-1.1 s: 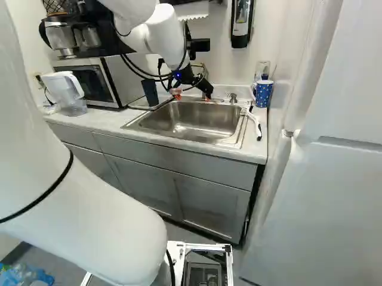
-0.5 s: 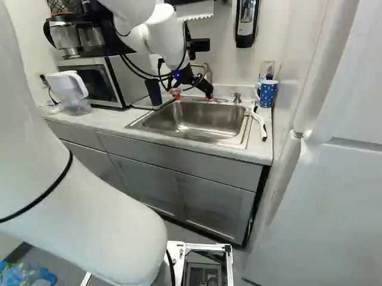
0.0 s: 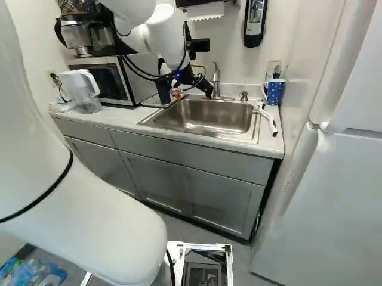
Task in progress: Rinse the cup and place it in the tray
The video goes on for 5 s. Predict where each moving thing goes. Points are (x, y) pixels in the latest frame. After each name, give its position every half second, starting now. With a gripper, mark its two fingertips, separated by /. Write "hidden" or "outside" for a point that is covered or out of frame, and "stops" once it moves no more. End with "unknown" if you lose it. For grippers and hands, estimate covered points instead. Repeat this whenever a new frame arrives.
black gripper with orange tips: (180, 99)/(208, 101) (180, 99)/(208, 101) (180, 99)/(208, 101) (180, 99)/(208, 101) (180, 99)/(208, 101) (180, 99)/(208, 101) (180, 99)/(208, 101) (180, 99)/(208, 102) (178, 101)/(207, 104) (177, 106)/(205, 108) (174, 111)/(202, 113)

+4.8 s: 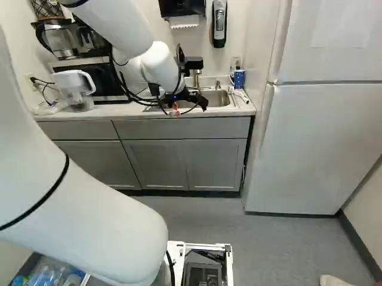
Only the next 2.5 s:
black gripper with orange tips: (176, 109)/(204, 111) (172, 115)/(201, 117) (168, 122)/(198, 124) (164, 129)/(194, 130) (160, 134)/(192, 135) (159, 137)/(191, 138)

